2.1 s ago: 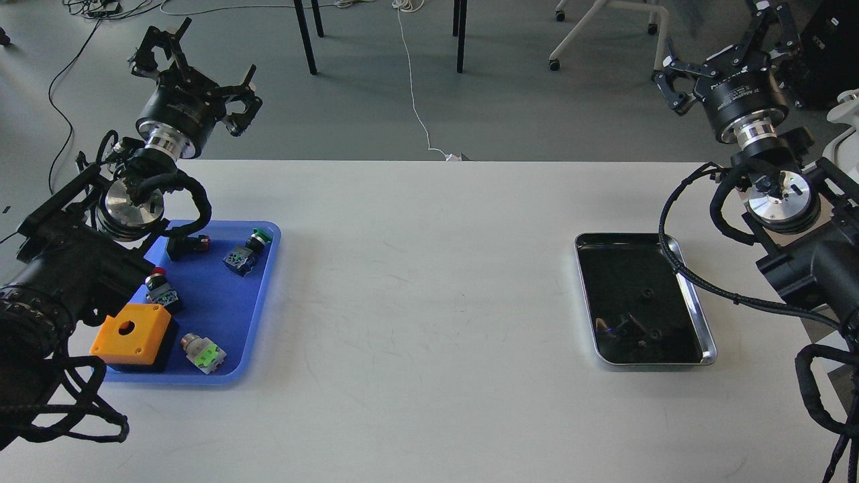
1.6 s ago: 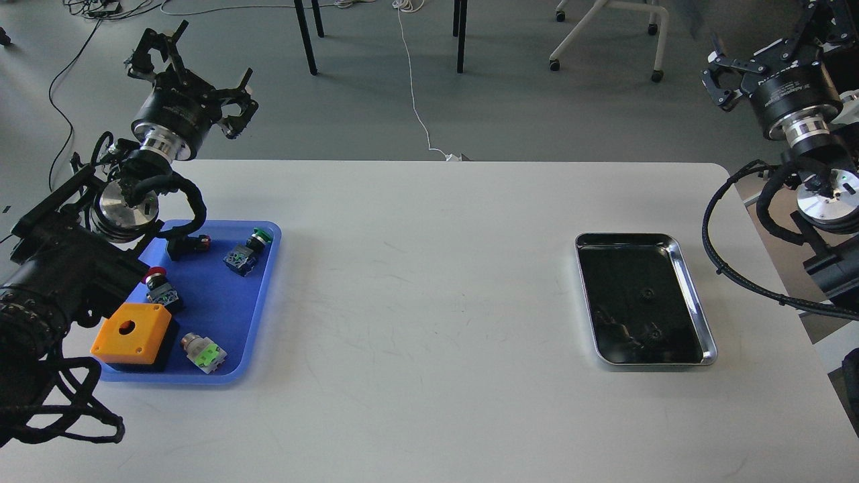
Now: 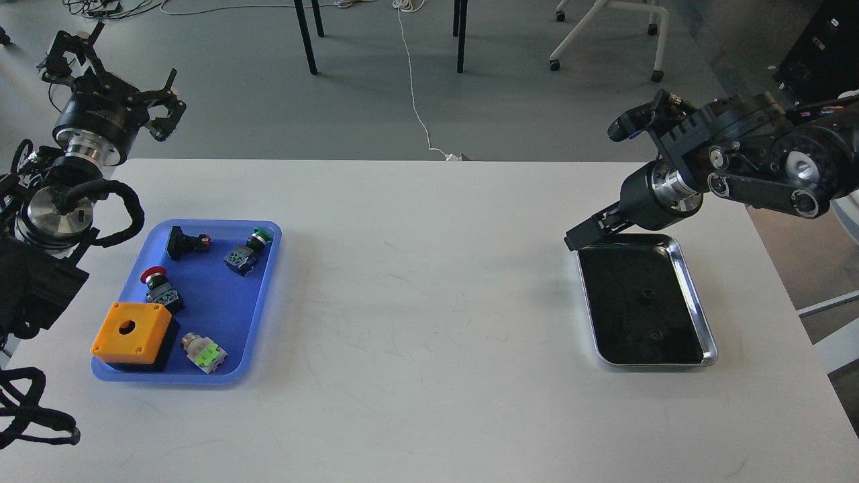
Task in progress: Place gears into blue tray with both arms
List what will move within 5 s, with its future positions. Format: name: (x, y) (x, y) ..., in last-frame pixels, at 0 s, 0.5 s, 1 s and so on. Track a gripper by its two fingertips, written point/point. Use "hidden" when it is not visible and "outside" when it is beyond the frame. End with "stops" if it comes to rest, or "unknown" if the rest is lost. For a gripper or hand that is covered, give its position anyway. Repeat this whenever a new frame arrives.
small black gear: (647, 294) (647, 294) (647, 294) (642, 292) (599, 275) (445, 285) (412, 306) stops
robot's left gripper: (99, 32)/(167, 72) (86, 41)/(155, 80) (85, 44)/(153, 83) (86, 44)/(154, 83) (74, 40)/(143, 80) (73, 40)/(142, 80) (69, 35)/(138, 77) (67, 34)/(136, 77) (44, 27)/(117, 70) (120, 27)/(174, 83) (287, 35)/(296, 95)
robot's right gripper: (571, 243)/(614, 223) (613, 284)/(651, 261) (635, 304)/(657, 290) (640, 301)/(649, 295) (615, 263)/(622, 257) (439, 286)/(446, 280) (406, 313)/(412, 307) (409, 321)/(426, 306) (367, 276)/(403, 253) (475, 53)/(503, 76) (663, 14)/(648, 68)

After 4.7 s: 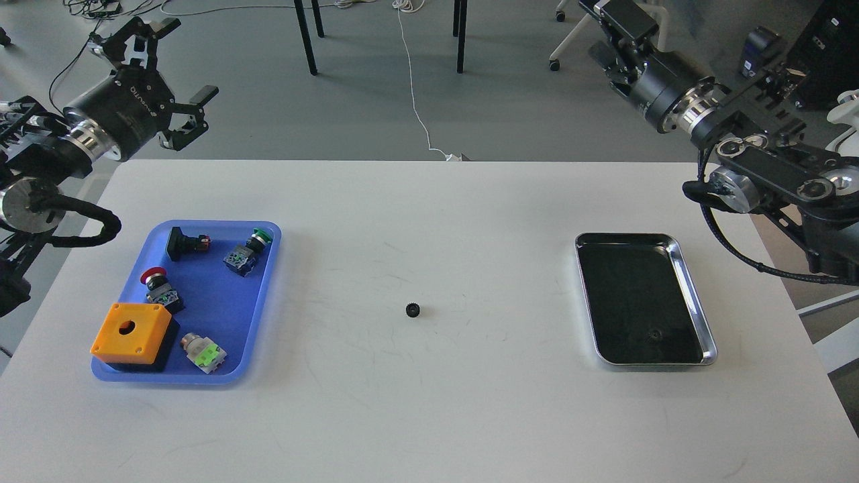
small black gear: (413, 310) (413, 310) (413, 310) (413, 310) (400, 304) (331, 270) (259, 243) (224, 280) (223, 291) stops
robot's left gripper: (176, 25)/(213, 87) (393, 108)/(370, 137) (471, 282)/(441, 251) (439, 309)/(421, 287) (427, 321)/(417, 306) (412, 308)/(405, 300) (263, 238)/(254, 233) (234, 279)/(210, 266) (229, 232)/(187, 223) outside/(125, 50) outside/(110, 16)
robot's right gripper: outside/(594, 46) (743, 39)/(699, 93) (802, 100)/(739, 143) (819, 79)/(749, 122) (823, 75)/(751, 118) (822, 71)/(750, 114) (818, 66)/(745, 110) (832, 55)/(757, 101) (834, 51)/(765, 102) (733, 57)/(713, 115) (604, 217)/(642, 228)

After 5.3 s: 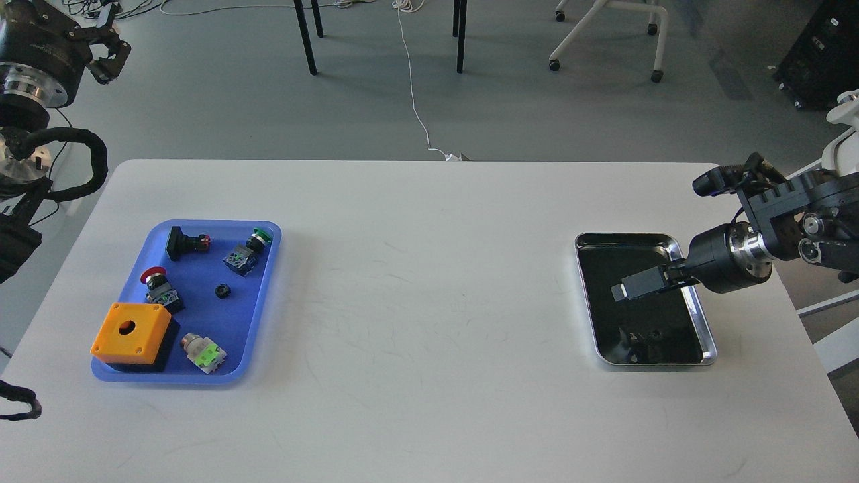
small black gear: (656, 334) (656, 334) (656, 334) (645, 336) (633, 325) (618, 304) (468, 278) (447, 297) (428, 309) (417, 309) (417, 309)
robot's left gripper: outside/(104, 6) outside/(105, 6) outside outside outside/(85, 0) outside outside outside/(73, 2) outside/(83, 7) outside/(78, 5) outside
robot's right gripper: (617, 297)/(656, 287) (631, 340)/(660, 325) (633, 343)/(657, 328) (640, 339)/(663, 323) (641, 340)/(650, 334) (618, 305)/(626, 299) (458, 280)/(466, 274) (446, 300)/(453, 294) (423, 304)/(430, 300) (416, 312)/(431, 304) (386, 289)/(422, 275)

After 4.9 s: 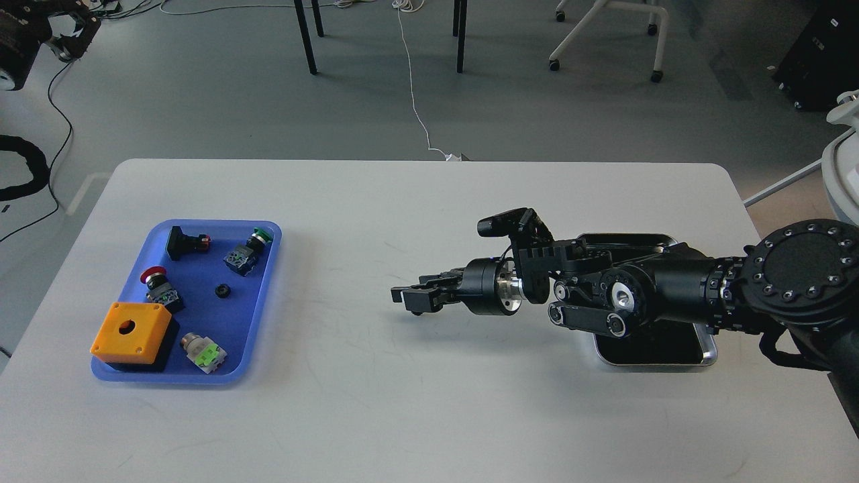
small black gear: (417, 309) (417, 309) (417, 309) (417, 309) (417, 309) (417, 309) (417, 309) (417, 306) (353, 247) (200, 247) (190, 271)
robot's left gripper: outside outside/(104, 2) (315, 6)/(305, 51) (467, 239)/(442, 210) (440, 296)/(427, 273) (441, 316)/(425, 292) (430, 315)/(417, 295) (423, 308)/(421, 304) (367, 248)/(363, 244) (194, 249)/(188, 246) (204, 274)/(193, 270)
robot's right gripper: (393, 298)/(426, 283) (425, 147)/(459, 156) (661, 51)/(646, 103) (832, 73)/(770, 125) (809, 116)/(744, 159) (820, 110)/(752, 153) (821, 108)/(753, 150) (826, 104)/(756, 147) (833, 100)/(762, 143) (831, 98)/(760, 141) (840, 95)/(768, 138)

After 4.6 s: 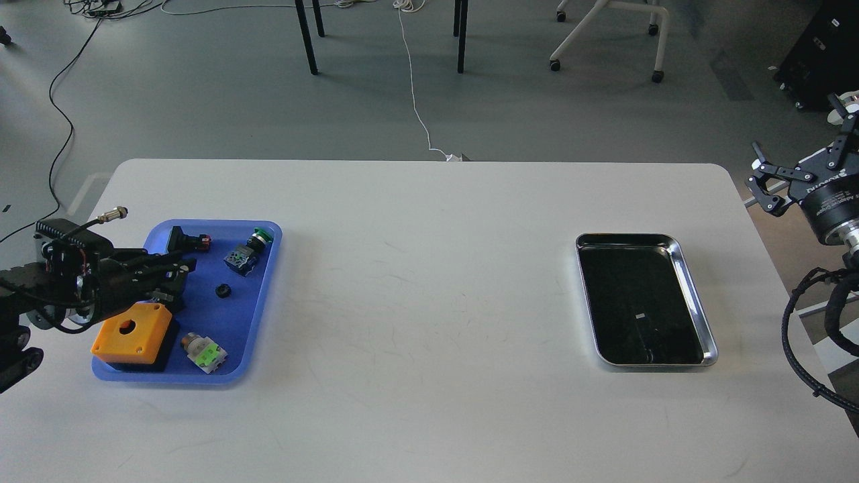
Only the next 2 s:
small black gear: (188, 263) (191, 274) (195, 284) stops
robot's left gripper: (192, 264)/(186, 261) (208, 278)/(184, 267) (229, 227)/(189, 218) outside/(178, 56) outside/(192, 27)
robot's right gripper: (831, 96)/(760, 139) (840, 95)/(768, 138) (840, 96)/(768, 139) outside/(808, 101) (850, 44)/(768, 77)

